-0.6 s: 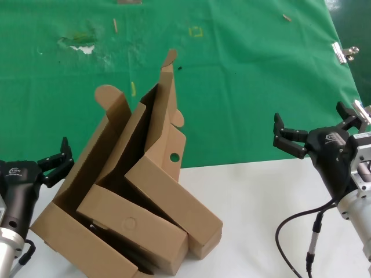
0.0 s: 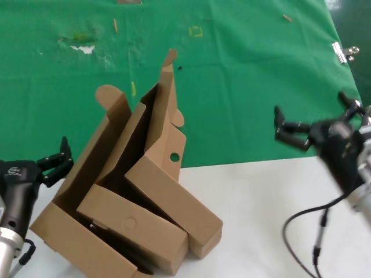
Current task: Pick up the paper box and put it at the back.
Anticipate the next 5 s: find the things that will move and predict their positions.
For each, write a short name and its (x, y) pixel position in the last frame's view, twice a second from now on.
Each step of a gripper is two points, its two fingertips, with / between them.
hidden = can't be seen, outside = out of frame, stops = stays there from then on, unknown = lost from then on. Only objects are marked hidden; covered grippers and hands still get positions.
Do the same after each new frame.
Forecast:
brown cardboard box with open lid: (173, 173) (173, 173) (173, 173) (173, 173) (173, 172) (192, 155) (268, 113) (316, 94) (305, 100) (253, 99) (243, 97)
robot's left gripper: outside/(62, 141) outside/(62, 141) outside/(59, 139) (7, 137)/(53, 136) (22, 133)/(40, 133) (29, 132)/(34, 132) stops
robot's right gripper: (280, 107)/(345, 90) (257, 218)/(280, 155) outside/(244, 222) outside/(219, 223) (214, 271)/(211, 234) (204, 250)/(204, 237) (246, 177)/(247, 173) (292, 177)/(293, 174) (292, 185)/(293, 182) (251, 174)/(251, 172) (247, 162)/(247, 159)

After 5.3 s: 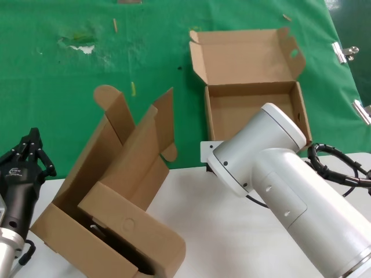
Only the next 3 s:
robot's left gripper: (30, 132)/(34, 132) (30, 132)/(34, 132) (30, 132)/(34, 132) (30, 132)/(34, 132) (30, 132)/(34, 132) (26, 133)/(37, 133) (16, 134)/(46, 134)
robot's right gripper: (251, 155)/(251, 152) (250, 159)/(250, 153) (255, 156)/(256, 135) (265, 116)/(278, 70) (217, 135)/(228, 89) (181, 146)/(204, 87) (176, 130)/(215, 77)

